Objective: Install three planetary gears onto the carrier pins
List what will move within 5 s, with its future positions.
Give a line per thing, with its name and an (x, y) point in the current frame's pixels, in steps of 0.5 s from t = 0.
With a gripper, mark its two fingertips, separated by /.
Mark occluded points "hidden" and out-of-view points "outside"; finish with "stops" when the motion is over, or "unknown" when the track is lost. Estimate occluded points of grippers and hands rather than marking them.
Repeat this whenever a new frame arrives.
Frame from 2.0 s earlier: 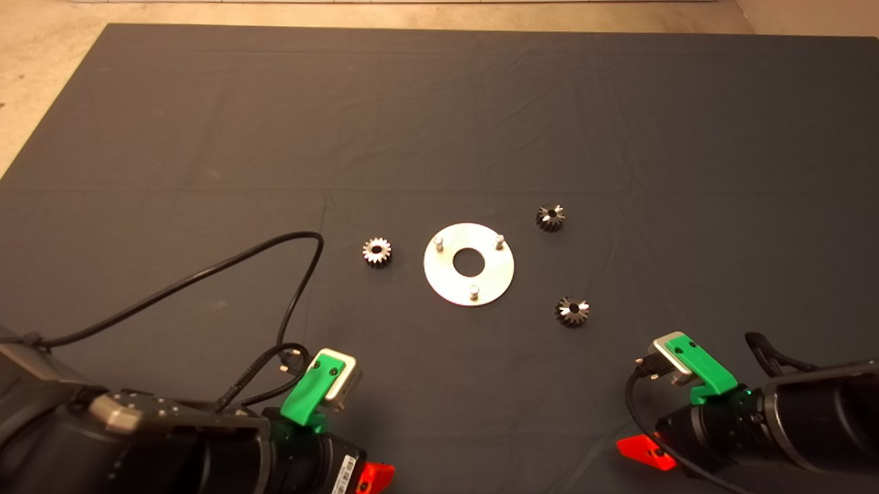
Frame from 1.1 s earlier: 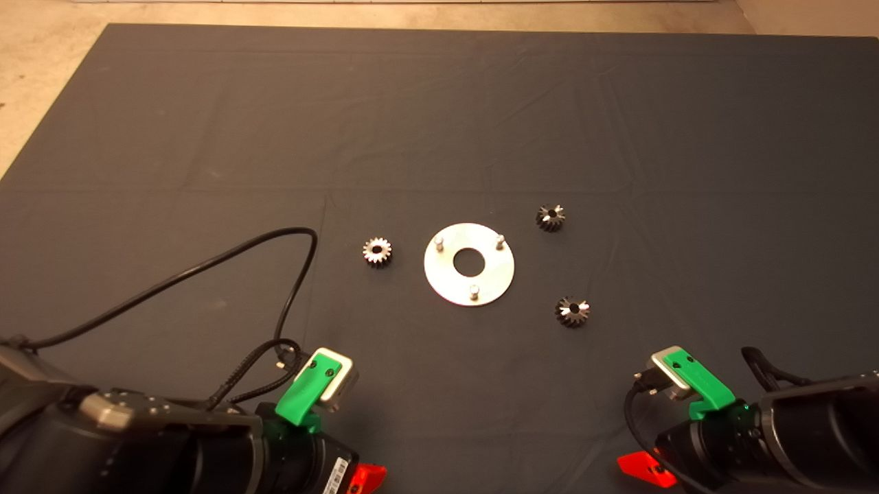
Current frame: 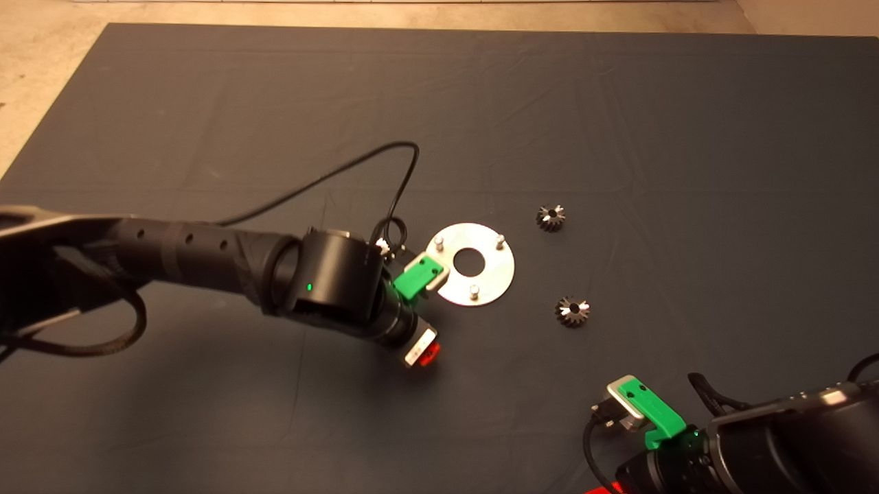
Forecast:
robot's left gripper: (387, 316)/(432, 352) (382, 286)/(424, 324) (381, 272)/(419, 311) (372, 247)/(407, 286) (364, 233)/(397, 272) (358, 230)/(390, 269) (357, 232)/(389, 269) (355, 232)/(388, 269) (349, 227)/(381, 264) (343, 231)/(376, 265) (347, 241)/(382, 272)
robot's right gripper: outside/(644, 466) outside/(640, 469) outside/(640, 480) outside outside/(640, 486) (584, 464)/(637, 432) (590, 454)/(643, 420) (595, 454)/(648, 419) (600, 434)/(654, 400) (606, 423)/(660, 389) (610, 419)/(665, 385)

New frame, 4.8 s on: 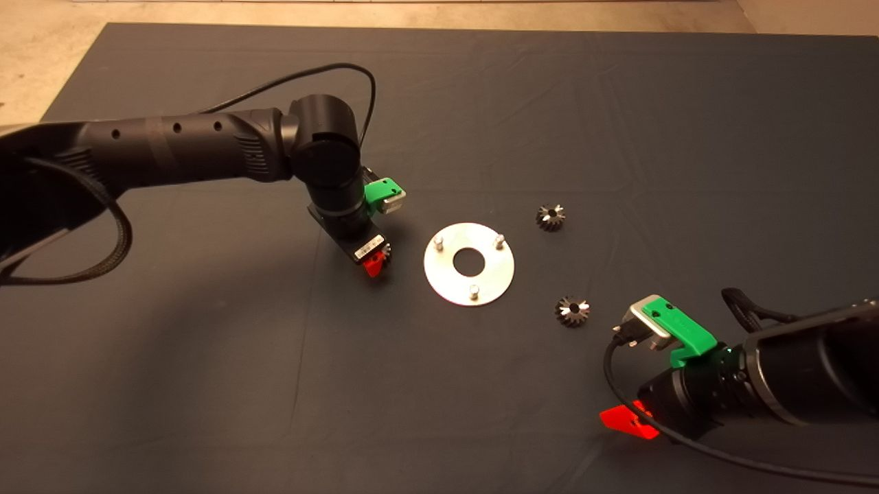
silver bevel gear: (376, 252) (376, 252) (376, 252) (376, 252) (376, 252) (378, 254) (380, 256) (385, 264) (387, 267) (389, 271) (393, 273)
robot's left gripper: (339, 237)/(373, 270) (354, 241)/(390, 270) (363, 238)/(397, 265) (365, 238)/(397, 262) (371, 240)/(402, 261) (375, 252)/(403, 272) (377, 255)/(401, 273) (381, 259)/(400, 273) (383, 261)/(399, 273) (387, 266)/(400, 276) (394, 272)/(405, 282)
robot's right gripper: (609, 420)/(664, 386) (610, 418)/(665, 384) (626, 413)/(683, 382) (640, 402)/(698, 371) (655, 395)/(714, 365) (667, 392)/(727, 362) (671, 389)/(731, 359) (673, 389)/(733, 359) (682, 381)/(744, 353) (689, 378)/(752, 350) (695, 375)/(759, 348)

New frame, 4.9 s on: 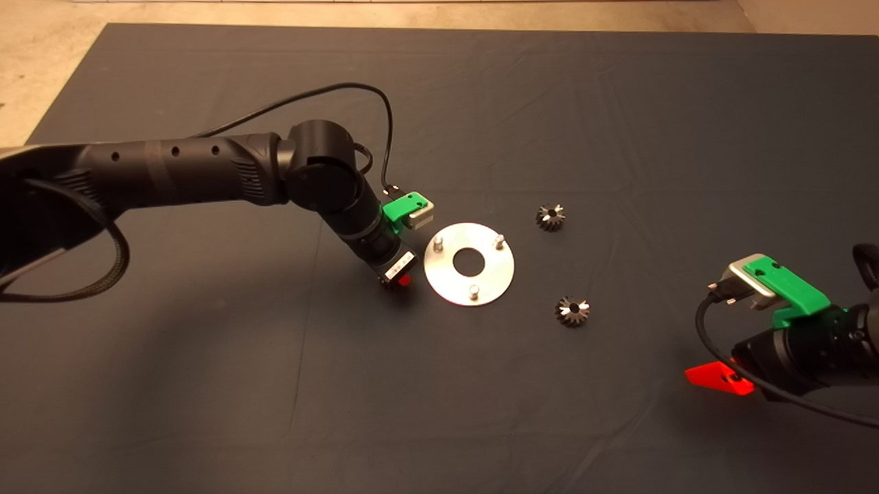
silver bevel gear: (390, 273) (402, 271) (403, 256) (401, 240) (408, 234) (417, 230) (427, 225) (436, 226) (444, 230) (452, 233) (451, 235)
robot's left gripper: (391, 269)/(403, 279) (413, 264)/(424, 275) (403, 248)/(414, 260) (404, 232)/(415, 243) (411, 225)/(422, 235) (418, 221)/(429, 231) (432, 216)/(443, 226) (446, 224)/(457, 235) (453, 226)/(464, 237) stops

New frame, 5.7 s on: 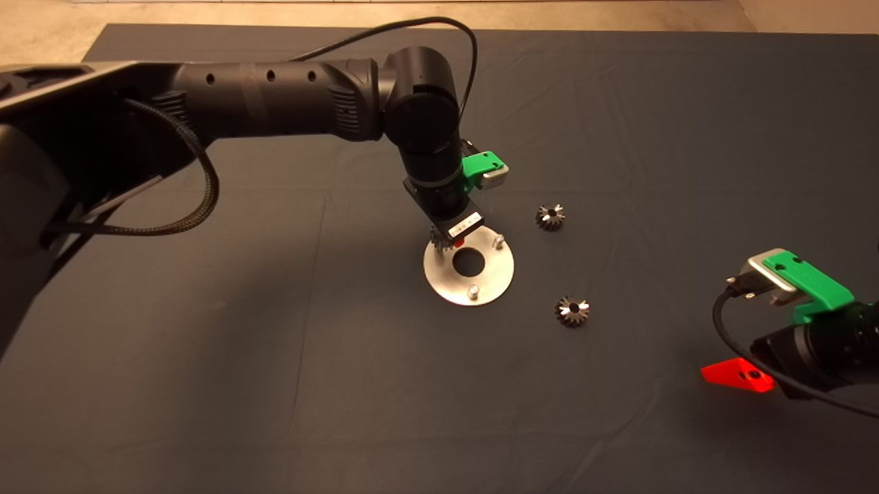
robot's right gripper: (710, 374)/(776, 348) (719, 370)/(787, 344) (726, 370)/(795, 344) (728, 370)/(797, 344) (729, 371)/(798, 345) (730, 370)/(799, 345) (735, 365)/(805, 339) stops

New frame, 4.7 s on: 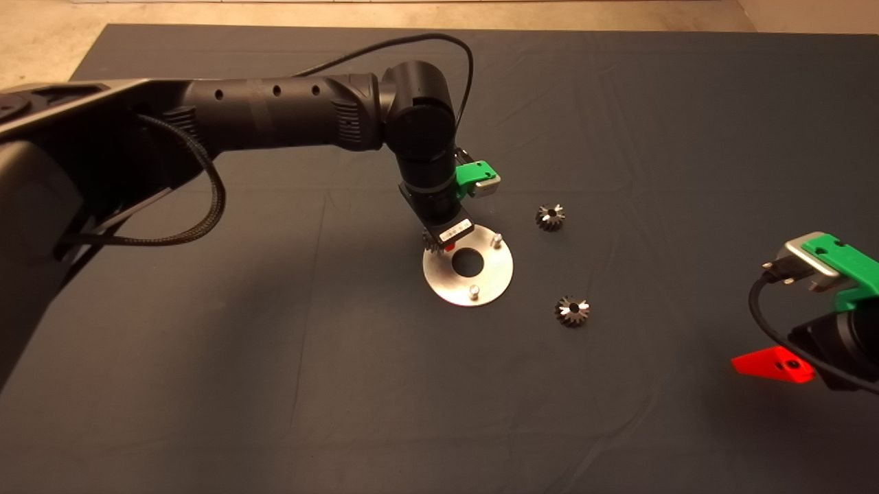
robot's left gripper: (438, 231)/(449, 245) (438, 230)/(451, 246) (435, 225)/(450, 244) (409, 220)/(425, 240) (356, 241)/(373, 261) (328, 268)/(348, 288) (315, 278)/(335, 298) (312, 279)/(332, 299) (309, 279)/(329, 299) (279, 329)/(300, 355) (255, 395)/(277, 428)
robot's right gripper: (741, 364)/(811, 337) (742, 365)/(812, 337) (742, 365)/(812, 338) (741, 372)/(810, 343) (735, 387)/(799, 354) (726, 390)/(787, 354) (669, 373)/(721, 331) (607, 341)/(656, 300) (587, 354)/(630, 310) (583, 352)/(623, 307) (581, 357)/(620, 311)

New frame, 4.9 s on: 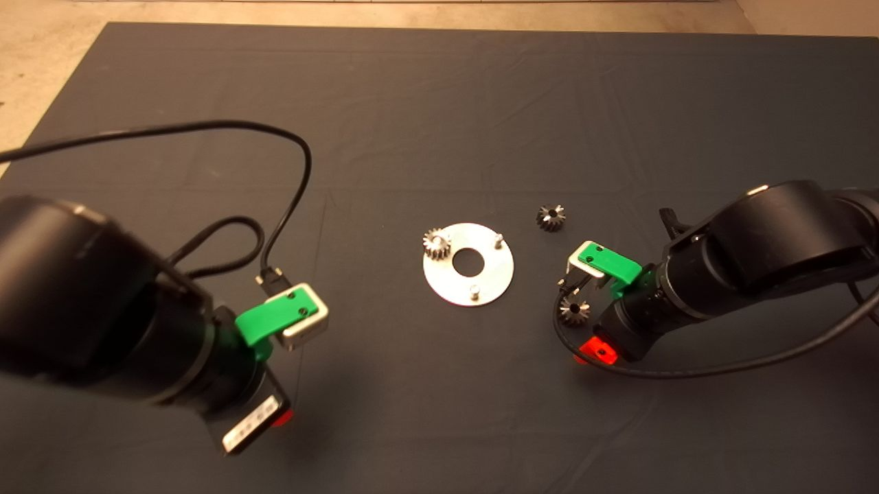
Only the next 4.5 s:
robot's left gripper: (259, 385)/(282, 418) (243, 404)/(267, 438) (246, 394)/(272, 426) (247, 392)/(274, 423) (247, 391)/(274, 423) (247, 391)/(274, 422) (247, 391)/(274, 422) (245, 391)/(271, 422) stops
robot's right gripper: (581, 356)/(620, 311) (573, 355)/(611, 310) (564, 352)/(604, 307) (564, 342)/(603, 298) (565, 342)/(603, 299) (563, 340)/(602, 299) (561, 333)/(600, 294) (563, 329)/(596, 297) (565, 326)/(591, 300) (565, 323)/(586, 302)

